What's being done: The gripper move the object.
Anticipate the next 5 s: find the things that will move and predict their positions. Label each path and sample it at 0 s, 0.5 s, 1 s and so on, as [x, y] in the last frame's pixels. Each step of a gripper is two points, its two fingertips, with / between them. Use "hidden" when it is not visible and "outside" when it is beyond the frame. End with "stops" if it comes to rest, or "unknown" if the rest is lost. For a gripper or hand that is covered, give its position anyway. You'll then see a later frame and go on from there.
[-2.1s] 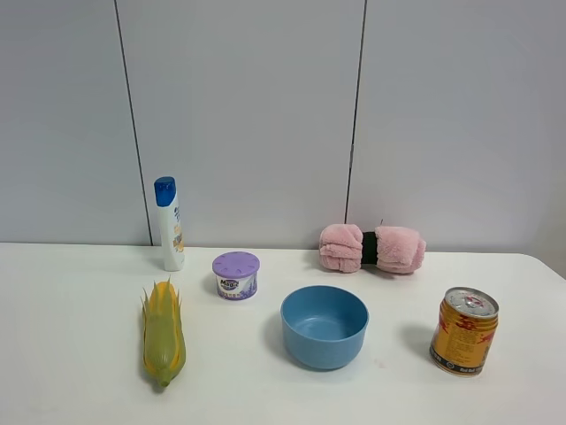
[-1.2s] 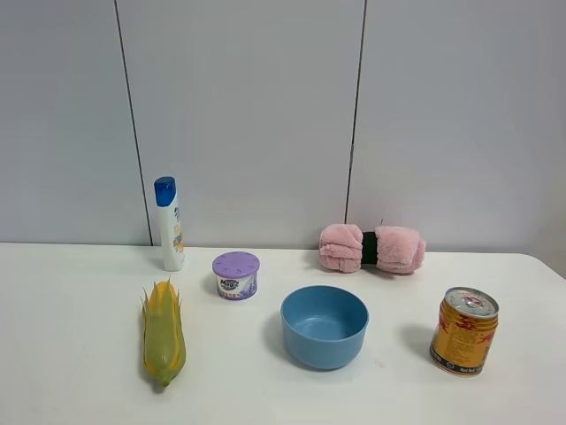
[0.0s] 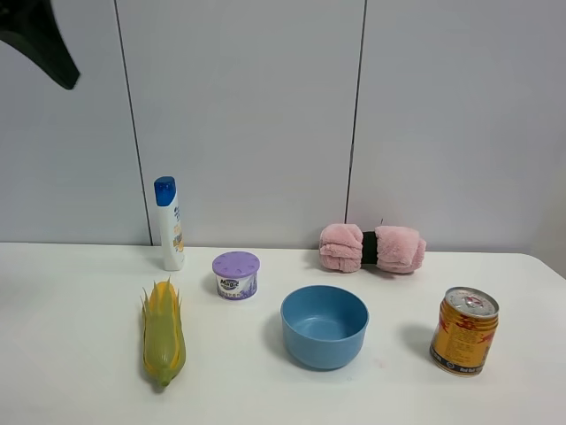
small tub with purple lid: [236, 275] [236, 275] [236, 275] [236, 275] [236, 275] [236, 275] [236, 275] [235, 275] [249, 239] [280, 201] [324, 194]
black robot gripper: [0, 83]/[71, 89] [113, 152]/[180, 157] [194, 202]/[254, 210] [217, 223]/[269, 238] [216, 240]/[261, 261] [216, 255]/[256, 281] [217, 267]/[255, 294] [220, 273]/[252, 296] [236, 239]/[270, 259] [265, 201]/[306, 222] [307, 195]/[352, 215]

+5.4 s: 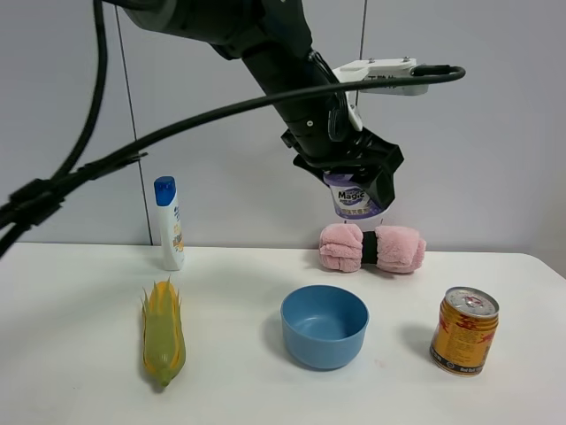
small tub with purple lid: [356, 189] [378, 224] [375, 269] [374, 278] [373, 287] stops
black robot gripper: [337, 190]/[385, 210] [361, 222]/[402, 245] [362, 268]/[394, 292] [361, 277]/[392, 301] [360, 286]/[389, 310] [359, 279]/[393, 304] [360, 250]/[407, 277] [353, 157]/[410, 181] [273, 129]/[325, 151] [162, 124]/[212, 142] [97, 108]/[150, 129]

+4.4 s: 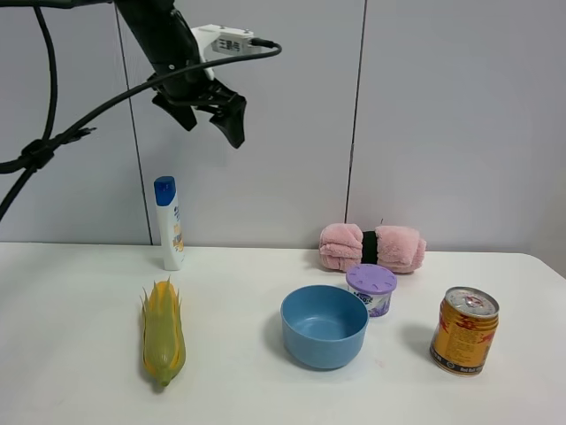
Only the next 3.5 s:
black robot gripper: [189, 131]/[237, 148] [97, 108]/[150, 129] outside outside outside outside outside outside

